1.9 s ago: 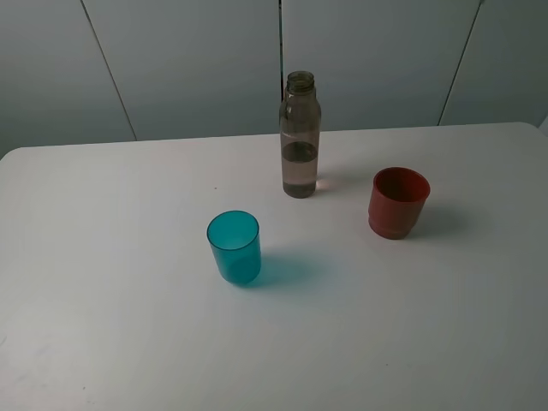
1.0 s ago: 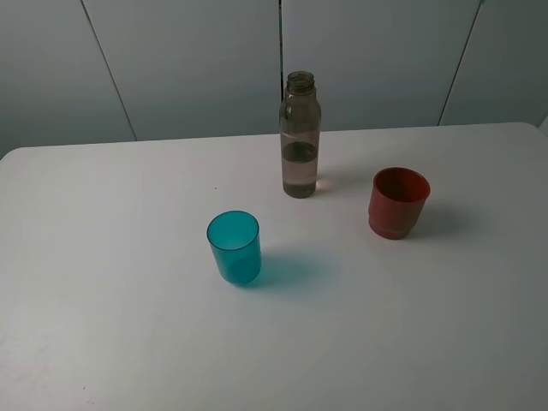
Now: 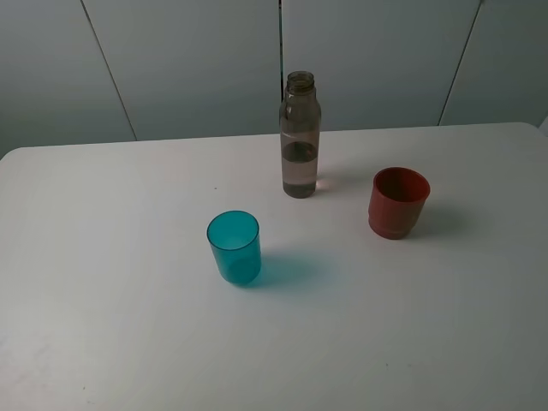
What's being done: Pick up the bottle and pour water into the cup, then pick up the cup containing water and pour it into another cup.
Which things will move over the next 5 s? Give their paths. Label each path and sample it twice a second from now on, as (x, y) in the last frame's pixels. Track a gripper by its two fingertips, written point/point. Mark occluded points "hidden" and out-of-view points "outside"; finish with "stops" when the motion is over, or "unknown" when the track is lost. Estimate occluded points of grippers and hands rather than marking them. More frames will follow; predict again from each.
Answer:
black two-finger gripper: outside outside outside outside (441, 141)/(521, 89) (386, 82)/(469, 42) (335, 83)/(410, 52) (295, 118)/(359, 93) (262, 147)/(315, 128) (264, 144)/(316, 127) (266, 142)/(317, 127)

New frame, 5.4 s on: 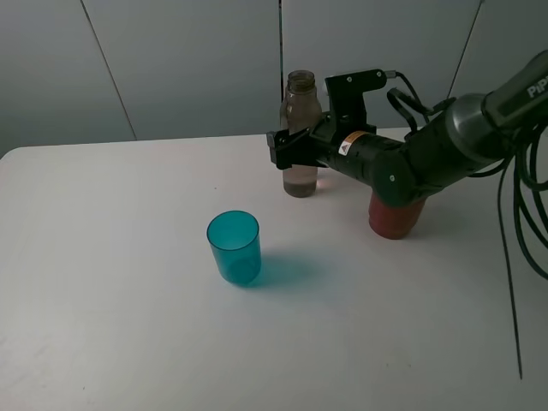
smoky transparent bottle: (300, 136) (300, 136) (300, 136) (298, 136) (296, 136) (299, 94) (307, 127) (304, 146) (297, 154) (293, 156) (293, 156)
black two-finger gripper: (268, 140)/(318, 127) (266, 140)/(315, 127) (263, 141)/(313, 128) (268, 140)/(310, 130) (270, 141)/(308, 130) (275, 109)/(311, 85) (288, 148)/(312, 110) (285, 167)/(300, 124) (288, 179)/(292, 132) (290, 183)/(288, 131) (295, 182)/(286, 129)

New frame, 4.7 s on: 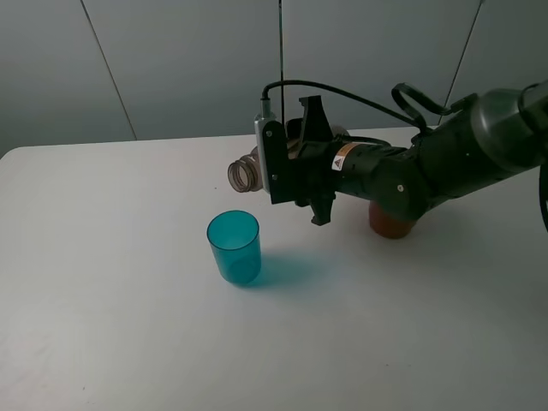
smoky transparent bottle: (291, 156) (294, 156) (291, 148) (291, 147) (289, 140) (287, 140) (285, 141) (283, 141) (283, 145) stops
black two-finger gripper: (291, 182)/(287, 128) (297, 181)/(285, 130) (295, 174)/(279, 125) (296, 171)/(273, 126) (295, 166)/(269, 120) (295, 165)/(266, 121) (295, 164)/(262, 123) (295, 163)/(258, 124) (295, 165)/(259, 129) stops

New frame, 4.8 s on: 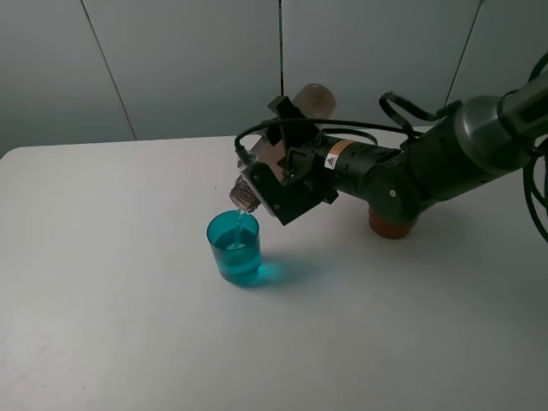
smoky transparent bottle: (283, 146) (277, 144) (274, 141) (263, 130) (230, 98) (203, 68) (234, 89) (262, 120) (276, 126) (287, 122) (291, 122)
black two-finger gripper: (295, 165)/(259, 129) (290, 163)/(252, 127) (288, 159)/(247, 125) (271, 149)/(241, 114) (219, 122)/(231, 86) (173, 90)/(219, 62) (205, 101)/(248, 85) (236, 130)/(275, 116) (251, 133)/(288, 121) (263, 128)/(300, 118) (257, 130)/(307, 116)

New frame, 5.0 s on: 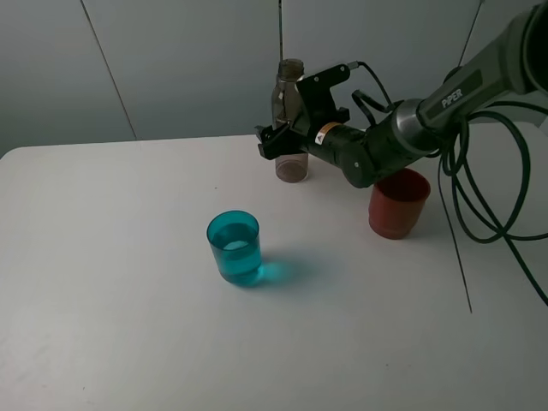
black two-finger gripper: (256, 130)/(307, 116) (255, 74)/(306, 60) (286, 58)/(345, 37) (302, 147)/(360, 108) (307, 232)/(359, 186) (292, 275)/(335, 227) (273, 283)/(299, 227) (263, 293)/(273, 235) (254, 265)/(269, 219) (238, 270)/(256, 223) (235, 269)/(251, 220)

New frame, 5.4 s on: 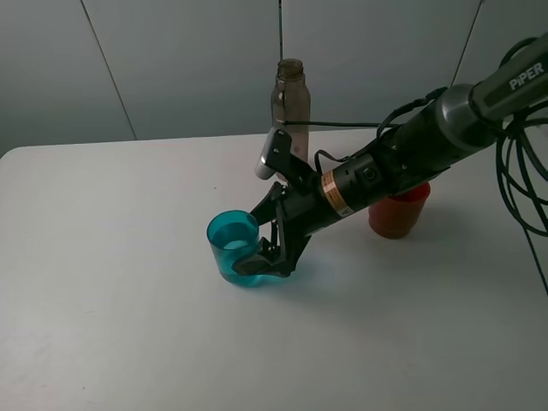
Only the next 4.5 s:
teal translucent cup: (235, 247) (235, 247) (235, 247) (235, 246) (236, 244) (236, 234) (233, 195) (253, 138) (287, 86) (368, 87)
black two-finger gripper: (232, 268)/(248, 218) (227, 271)/(243, 217) (220, 272)/(236, 218) (217, 270)/(234, 219) (216, 266)/(233, 221) (214, 255)/(232, 215) (207, 214)/(230, 177) (222, 151)/(249, 120) (253, 94)/(281, 69) (335, 92)/(360, 71)

